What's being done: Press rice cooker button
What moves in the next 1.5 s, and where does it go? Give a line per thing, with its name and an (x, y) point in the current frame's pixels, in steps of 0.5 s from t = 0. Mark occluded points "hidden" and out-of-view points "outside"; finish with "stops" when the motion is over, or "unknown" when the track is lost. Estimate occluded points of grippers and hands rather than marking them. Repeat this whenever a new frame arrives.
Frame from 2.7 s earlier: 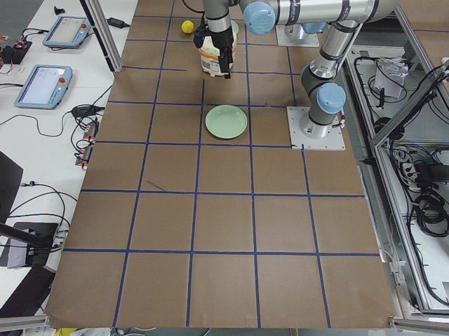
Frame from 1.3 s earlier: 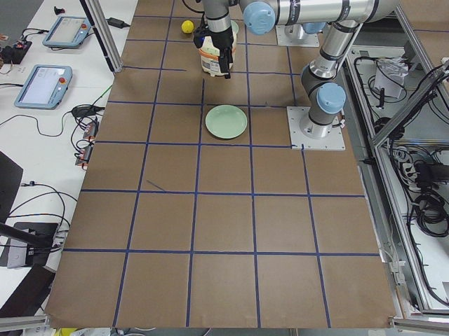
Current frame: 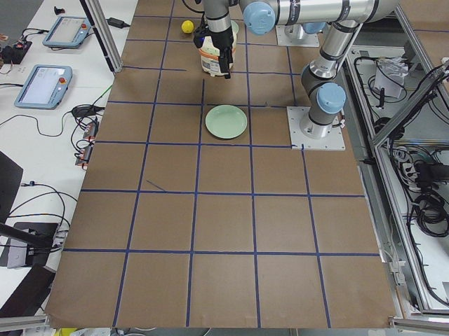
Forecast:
white rice cooker lid: (216, 44) (219, 37) (218, 32) (214, 28)

